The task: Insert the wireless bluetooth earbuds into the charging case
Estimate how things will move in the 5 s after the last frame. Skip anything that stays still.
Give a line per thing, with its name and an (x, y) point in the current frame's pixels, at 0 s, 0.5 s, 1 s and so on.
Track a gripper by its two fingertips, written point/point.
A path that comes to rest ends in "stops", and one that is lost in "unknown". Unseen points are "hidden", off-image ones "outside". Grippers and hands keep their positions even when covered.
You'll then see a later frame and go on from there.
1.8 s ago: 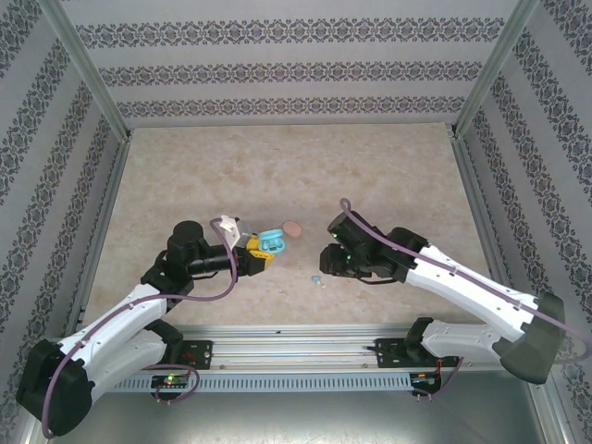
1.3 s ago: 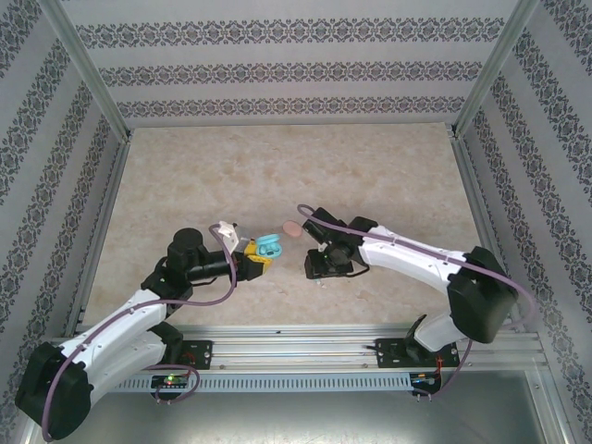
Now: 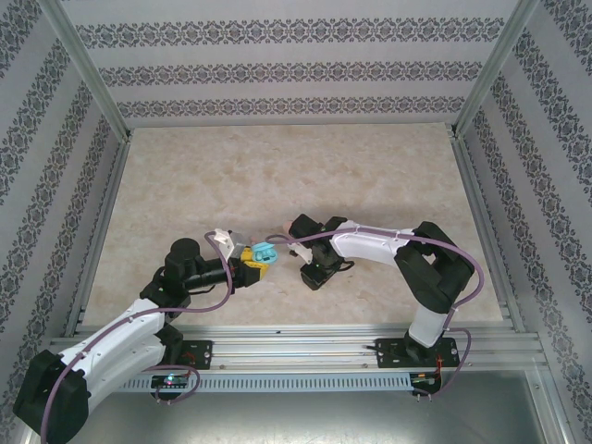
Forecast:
robot's right gripper: (314, 283)/(322, 275) (312, 276)/(317, 272) (311, 275)/(320, 271) (319, 271)/(328, 271) (316, 274)/(325, 274) (314, 278)/(324, 278) (311, 281)/(320, 281) (310, 280)/(315, 280) (313, 265)/(318, 264) (309, 246)/(314, 245) (284, 251)/(289, 249)

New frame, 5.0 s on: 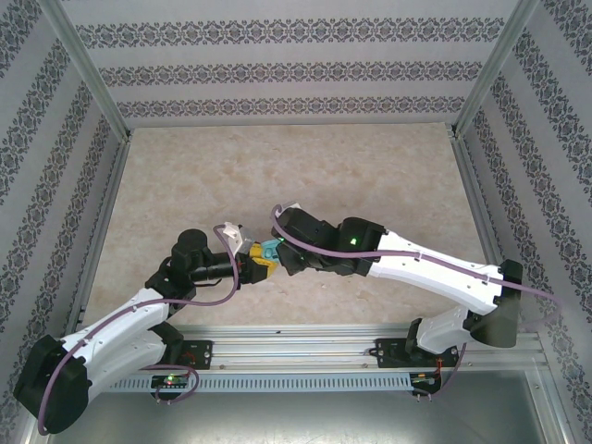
blue charging case: (272, 250) (273, 251) (273, 251) (273, 251) (274, 249) (275, 247) (275, 246) (278, 244) (278, 243) stops
robot's left gripper: (273, 255)/(276, 262) (274, 256)/(276, 263) (274, 256)/(276, 263) (274, 255)/(276, 262) (275, 258)/(277, 264) (275, 258)/(277, 265) (276, 251)/(278, 259) (279, 250)/(281, 258) (280, 248)/(281, 256) (280, 245)/(281, 253) (281, 239)/(283, 247)
robot's right gripper: (285, 251)/(289, 249) (281, 248)/(285, 246) (280, 248)/(285, 246) (280, 249)/(284, 246) (280, 256)/(288, 250) (275, 261)/(287, 252) (297, 231)/(311, 227) (287, 220)/(302, 219) (284, 234)/(298, 234) (284, 236)/(298, 240) (276, 235)/(284, 241)

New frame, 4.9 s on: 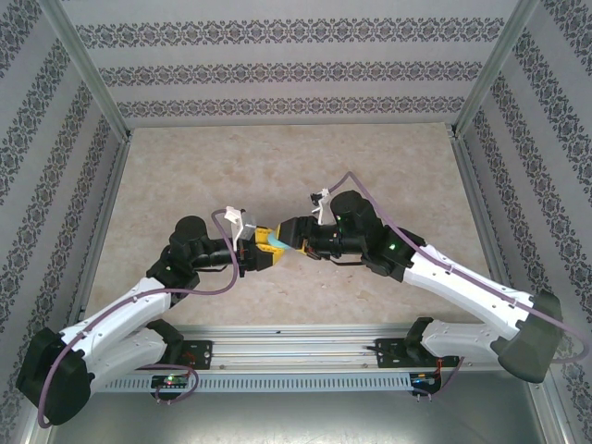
blue charging case: (278, 241) (283, 233) (289, 225) (302, 212) (305, 203) (304, 204) (306, 205) hidden hidden hidden hidden
robot's left gripper: (281, 241)/(283, 248) (281, 237)/(283, 245) (272, 229)/(280, 249) (267, 231)/(278, 246) (260, 237)/(273, 249) (258, 233)/(271, 246) (251, 237)/(265, 250) (244, 241)/(260, 254) (244, 243)/(260, 255) (244, 243)/(259, 255) (236, 232)/(251, 238)
robot's right gripper: (275, 236)/(286, 242) (277, 232)/(282, 237) (296, 215)/(300, 221) (324, 199)/(329, 204) (302, 197)/(307, 202) (301, 199)/(309, 206) (314, 200)/(327, 206) (289, 226)/(305, 222) (286, 235)/(303, 226) (289, 238)/(300, 231) (290, 240)/(298, 234)

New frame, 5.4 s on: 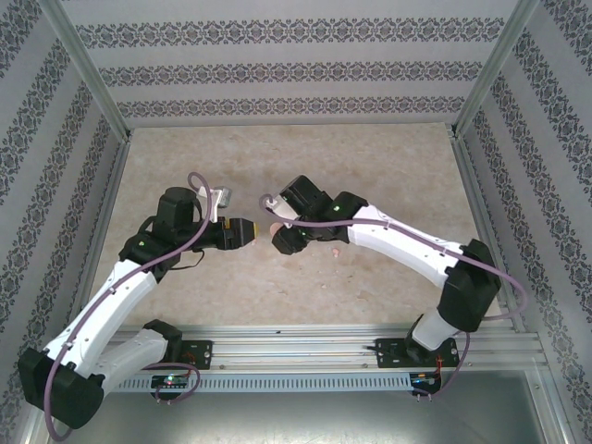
pink charging case: (280, 231) (279, 232) (278, 233) (278, 233) (276, 228) (272, 219) (270, 208) (267, 204) (268, 201) (286, 207) (293, 222)
robot's left gripper: (244, 228)/(257, 229) (257, 231)/(266, 227) (265, 235)/(272, 231) (270, 236)/(272, 234) (270, 230)/(271, 229) (264, 218)/(265, 216) (263, 209)/(264, 207) (262, 205)/(263, 203) (257, 205)/(259, 200) (254, 211)/(260, 223) (269, 224)/(273, 244)
robot's right gripper: (279, 242)/(288, 234) (276, 245)/(285, 236) (273, 247)/(281, 238) (273, 247)/(281, 238) (277, 238)/(291, 226) (287, 214)/(302, 215) (272, 204)/(282, 211) (270, 203)/(275, 209) (270, 202)/(273, 206) (295, 203)/(298, 208) (299, 221)/(302, 225)

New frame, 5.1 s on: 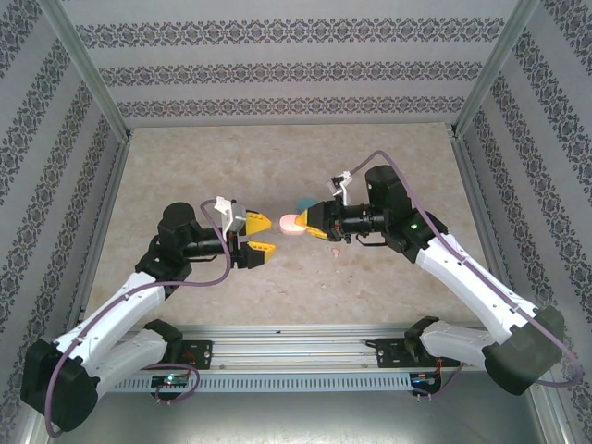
pink charging case: (293, 225) (287, 230) (286, 230) (286, 230) (282, 232) (282, 232) (280, 234) (277, 239) stops
robot's left gripper: (271, 225)/(275, 246) (283, 230)/(285, 249) (284, 229)/(286, 242) (284, 229)/(285, 241) (284, 228)/(286, 243) (284, 228)/(286, 243) (285, 230)/(286, 241) (281, 236)/(281, 247) stops
robot's right gripper: (299, 223)/(302, 227) (294, 227)/(297, 231) (292, 230)/(295, 233) (291, 229)/(294, 233) (289, 231)/(292, 234) (288, 230)/(291, 233) (287, 230)/(291, 235) (300, 221)/(309, 216) (283, 257)/(292, 238) (281, 254)/(288, 239) (284, 244)/(287, 237)

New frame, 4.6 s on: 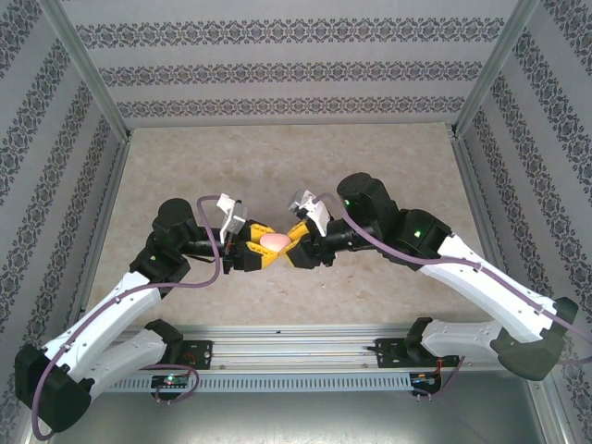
robot's right gripper: (282, 252)/(286, 241) (284, 241)/(287, 236) (282, 234)/(287, 229) (282, 215)/(290, 210) (278, 218)/(289, 210) (280, 216)/(292, 208) (283, 246)/(297, 226) (279, 247)/(290, 225) (283, 229)/(294, 213) (277, 232)/(278, 230) (272, 233)/(272, 232)

